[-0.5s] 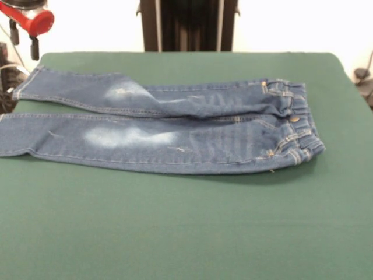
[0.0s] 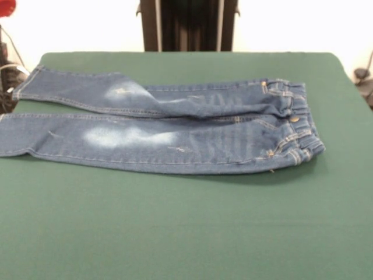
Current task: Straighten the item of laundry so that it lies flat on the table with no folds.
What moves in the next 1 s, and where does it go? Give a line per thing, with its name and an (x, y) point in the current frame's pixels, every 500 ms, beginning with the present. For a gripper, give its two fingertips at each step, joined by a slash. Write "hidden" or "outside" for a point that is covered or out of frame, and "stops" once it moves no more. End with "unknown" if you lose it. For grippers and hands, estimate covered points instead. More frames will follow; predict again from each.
gripper: outside outside (25, 52)/(9, 41)

